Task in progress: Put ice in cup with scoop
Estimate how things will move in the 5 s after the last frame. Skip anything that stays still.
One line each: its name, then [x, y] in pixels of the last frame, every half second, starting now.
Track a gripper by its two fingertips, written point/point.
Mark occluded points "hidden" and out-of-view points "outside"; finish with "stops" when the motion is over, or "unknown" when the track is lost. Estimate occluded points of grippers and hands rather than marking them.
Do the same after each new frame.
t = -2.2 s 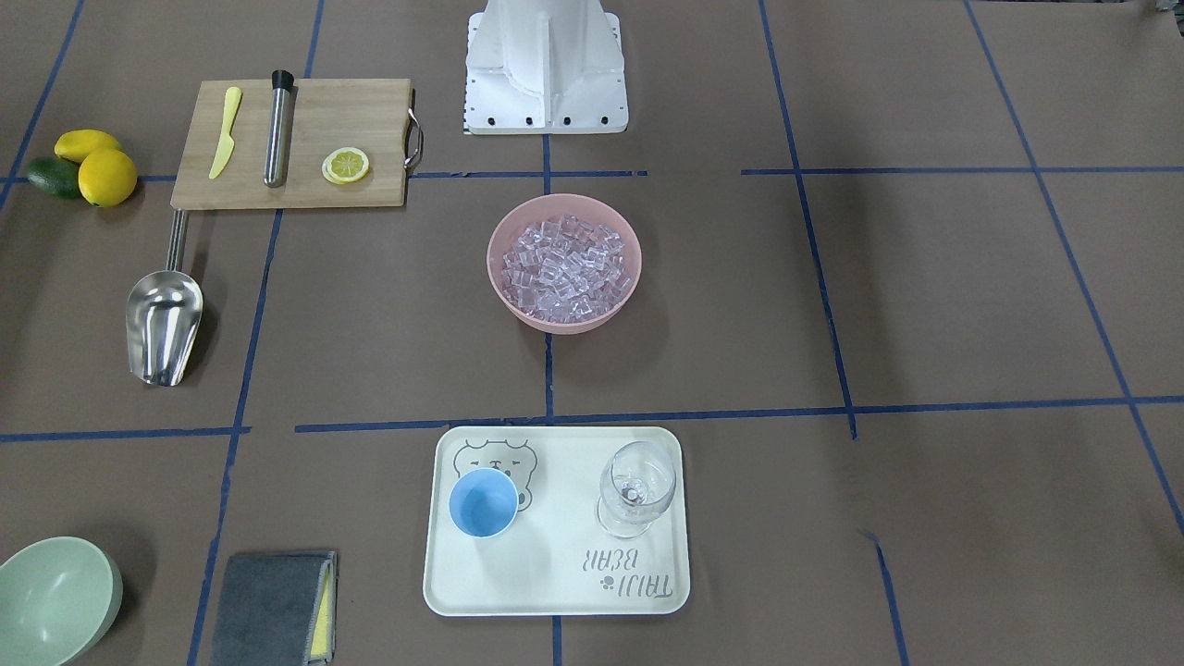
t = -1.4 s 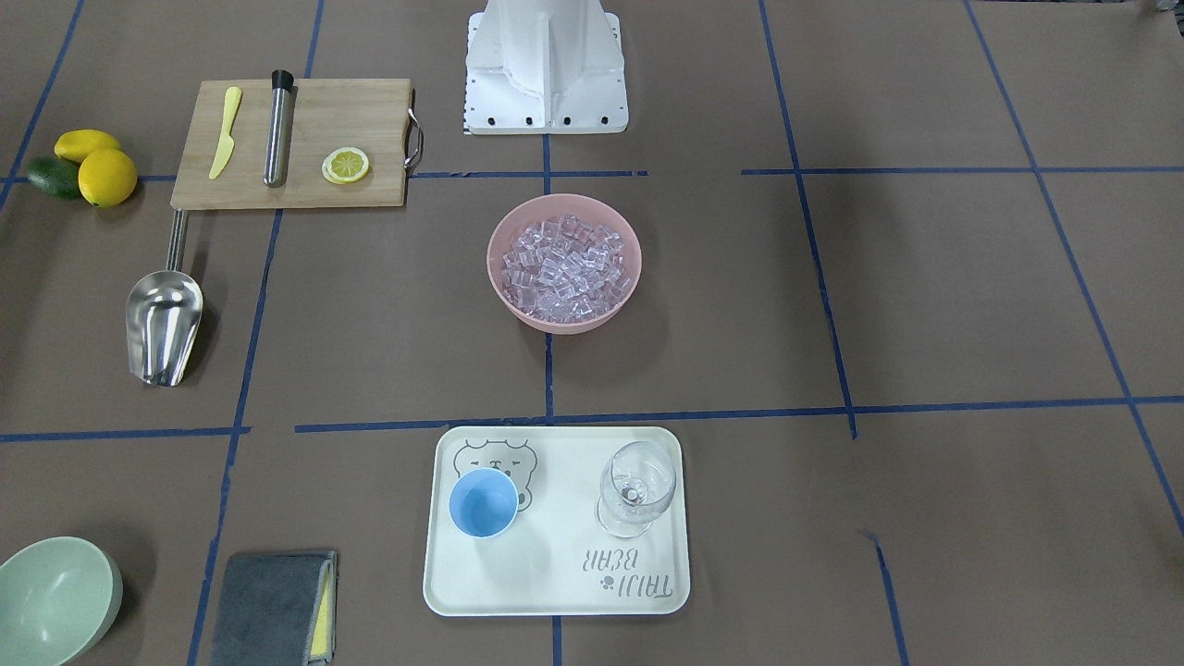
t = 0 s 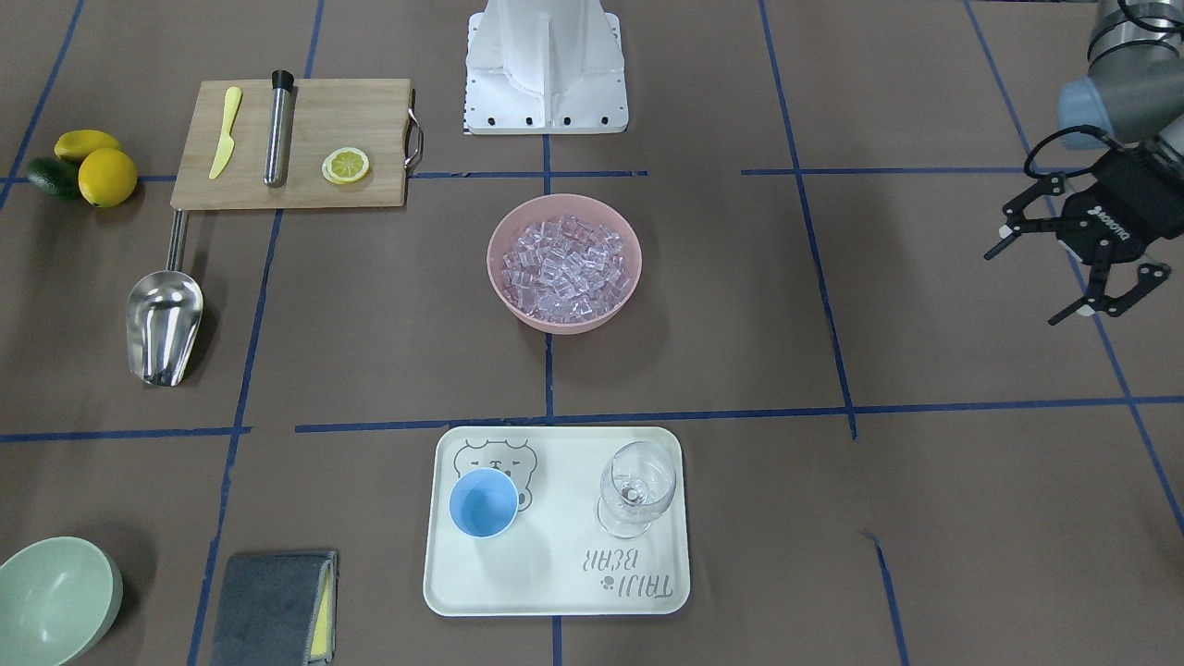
metal scoop: [165, 314] [165, 314] [165, 314] [165, 314] [163, 314] [161, 314] [149, 317] [135, 320] [172, 318] [264, 311] [316, 271]
robot's left gripper: [1049, 318]/[990, 259] [964, 306]/[916, 243] [948, 301]/[903, 238] [947, 301]/[902, 238] [947, 302]/[902, 239] [946, 302]/[901, 239] [943, 302]/[898, 239] [941, 299]/[896, 235] [939, 296]/[895, 233] [940, 299]/[896, 235] [890, 300]/[854, 236]
robot's right gripper: outside [108, 272]/[47, 274] [191, 245]/[126, 242] [215, 247]/[152, 245] [216, 251]/[171, 250] [199, 251]/[184, 251] [168, 245]/[153, 245] [146, 249]/[128, 254] [206, 253]/[185, 259] [293, 247]/[272, 255] [259, 223]/[244, 236]

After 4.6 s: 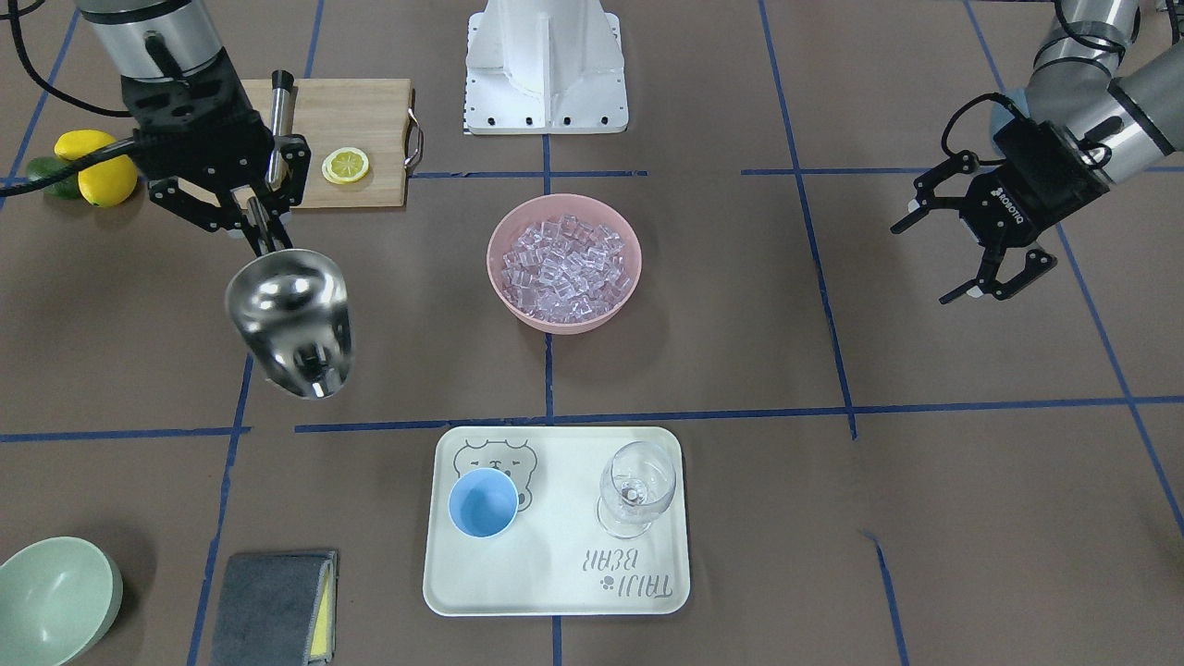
metal scoop: [287, 309] [326, 258] [350, 231] [363, 224] [378, 216] [398, 217] [421, 225] [442, 231] [446, 224] [455, 225] [467, 231]
robot's left gripper: [940, 300]/[896, 236] [859, 299]/[826, 235] [747, 286]/[726, 225] [691, 270]/[676, 213] [669, 271]/[657, 215] [654, 269]/[644, 213] stops
robot's right gripper: [297, 247]/[277, 256] [257, 211]/[243, 224] [280, 193]/[269, 205] [282, 185]/[274, 198] [295, 188]/[290, 202] [327, 196]/[324, 210] [356, 202]/[354, 217] [366, 208]/[365, 224] [371, 199]/[371, 215] [384, 200]/[384, 214] [400, 210]/[401, 225]

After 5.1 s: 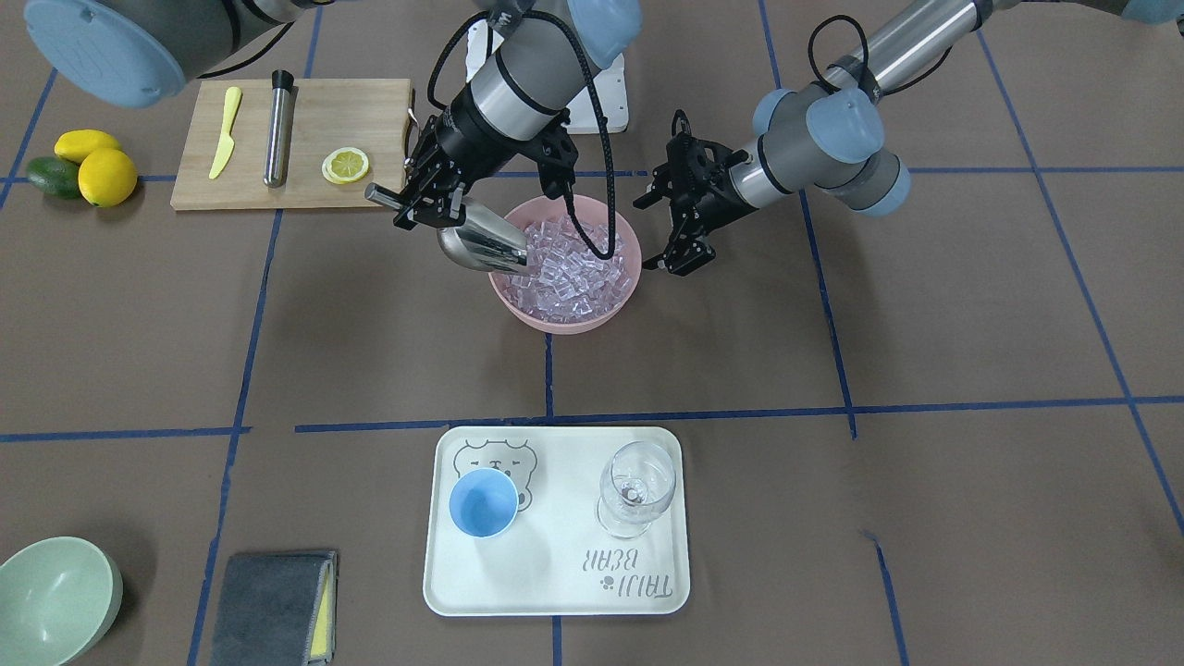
metal scoop: [468, 231] [466, 234] [465, 237] [467, 241] [469, 245] [479, 248] [492, 250] [503, 254] [506, 261] stops
robot's left gripper: [646, 264]/[638, 209] [641, 263]/[633, 208] [647, 288]/[632, 234] [643, 289]/[627, 236] [630, 283]/[615, 229] stops
robot's right gripper: [400, 211]/[401, 226] [398, 214]/[399, 229] [397, 215]/[398, 230] [397, 216]/[398, 230] [401, 225]/[403, 239] [413, 227]/[414, 241] [429, 233]/[430, 247] [437, 249]/[438, 262] [437, 260]/[438, 273] [426, 268]/[426, 280] [429, 272]/[429, 285]

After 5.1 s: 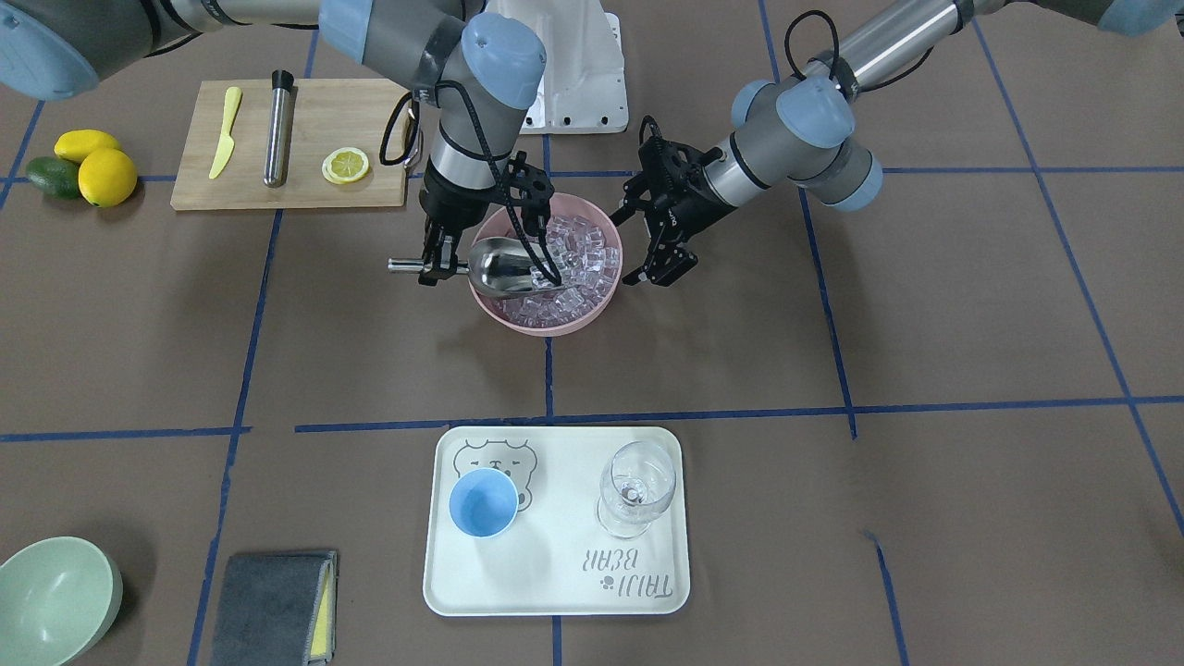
metal scoop: [500, 268] [502, 269] [504, 270] [501, 270] [491, 277] [453, 295] [413, 314] [377, 334] [402, 381] [423, 410] [439, 402]
portion of clear ice cubes: [551, 272] [551, 271] [550, 270] [520, 273] [495, 283] [457, 302] [419, 322] [384, 343] [408, 386] [429, 413] [443, 407]
robot's left gripper: [626, 280]/[612, 226] [627, 281]/[612, 227] [628, 282]/[613, 228] [629, 283]/[614, 229] [630, 284]/[615, 230] [663, 301]/[643, 246] [740, 311]/[712, 254] [871, 326]/[826, 268] [1054, 353]/[980, 301] [1097, 356]/[1018, 308] [1100, 354]/[1022, 306]
robot's right gripper: [431, 273]/[430, 286] [433, 277]/[431, 290] [432, 275]/[430, 288] [426, 275]/[423, 288] [415, 277]/[410, 291] [374, 271]/[364, 284] [327, 269]/[313, 281] [331, 274]/[315, 284] [382, 307]/[364, 315] [415, 331]/[398, 338] [434, 327]/[417, 333]

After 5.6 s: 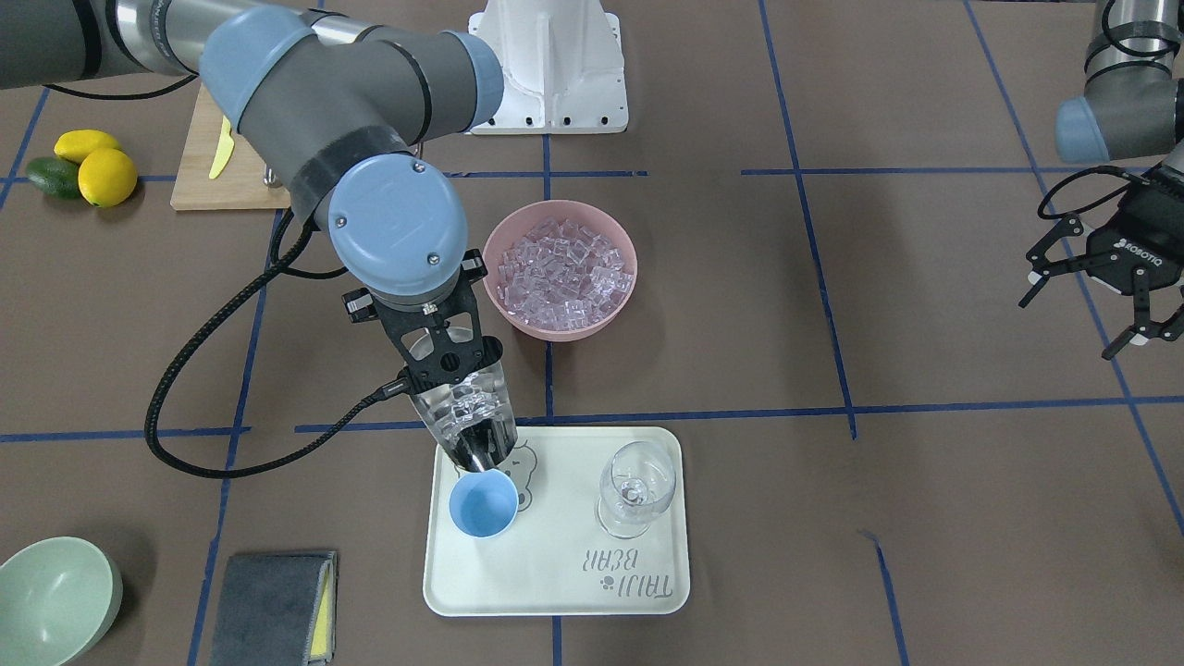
metal scoop: [459, 392] [443, 397] [426, 397] [410, 397] [393, 396] [382, 390] [371, 385] [351, 379] [183, 372] hidden hidden
portion of clear ice cubes: [462, 400] [453, 414] [447, 425] [441, 436] [435, 447] [451, 467] [467, 486] [483, 505] stops
robot's left gripper: [1102, 353]/[1025, 306] [1101, 353]/[1024, 306] [1101, 353]/[1024, 305] [1101, 352]/[1024, 305] [1101, 352]/[1024, 305] [1100, 352]/[1023, 305] [1100, 353]/[1023, 306] [1099, 353]/[1023, 306] [1126, 344]/[1046, 301] [1142, 337]/[1062, 297] [1171, 339]/[1090, 305]
robot's right gripper: [431, 297]/[413, 304] [406, 295]/[388, 302] [366, 292]/[348, 300] [352, 292]/[334, 301] [336, 298]/[318, 308] [323, 295]/[305, 305] [312, 295]/[294, 306] [251, 289]/[232, 300] [143, 284]/[122, 293] [54, 287]/[30, 293] outside

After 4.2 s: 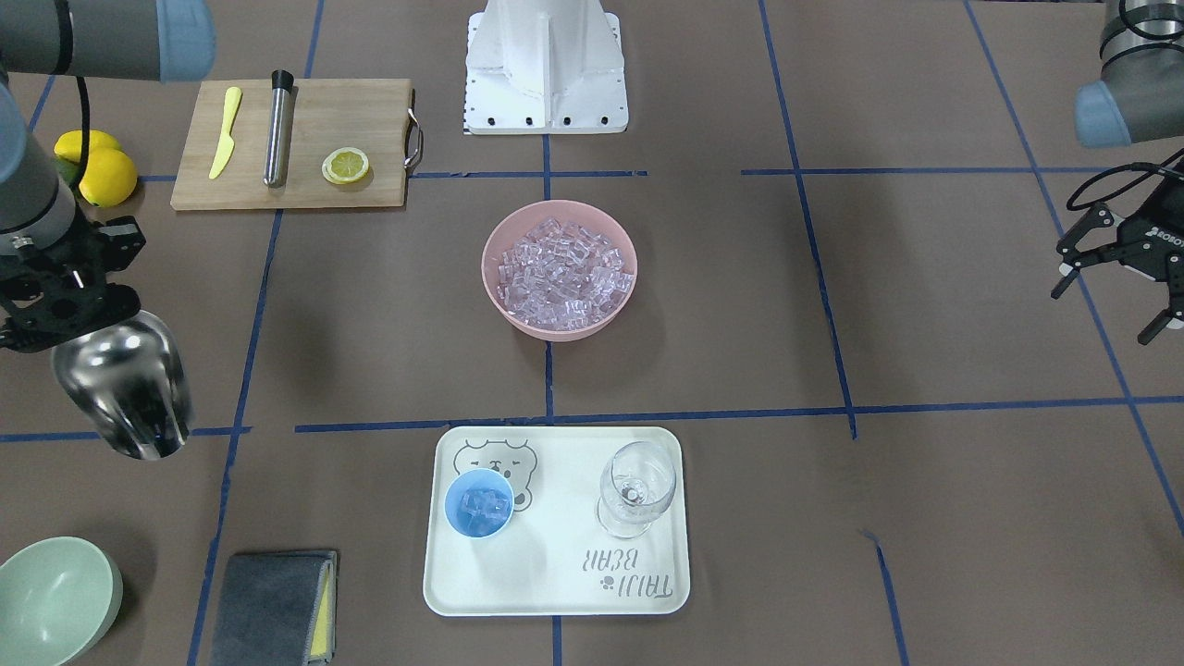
metal scoop: [118, 370] hidden hidden hidden hidden [61, 360] [98, 338] [132, 314] [145, 313] [158, 311] [160, 311]
robot's left gripper: [1137, 339]/[1057, 297] [1145, 337]/[1066, 299] outside/[1109, 308] outside/[1153, 303] outside outside outside outside stops
robot's right gripper: [102, 284]/[80, 292] [17, 294]/outside outside outside [39, 305]/[20, 305] [119, 283]/[101, 283] [159, 252]/[142, 251] [172, 241]/[156, 241] [182, 238]/[166, 238] [193, 239]/[167, 239] [190, 241]/[121, 241]

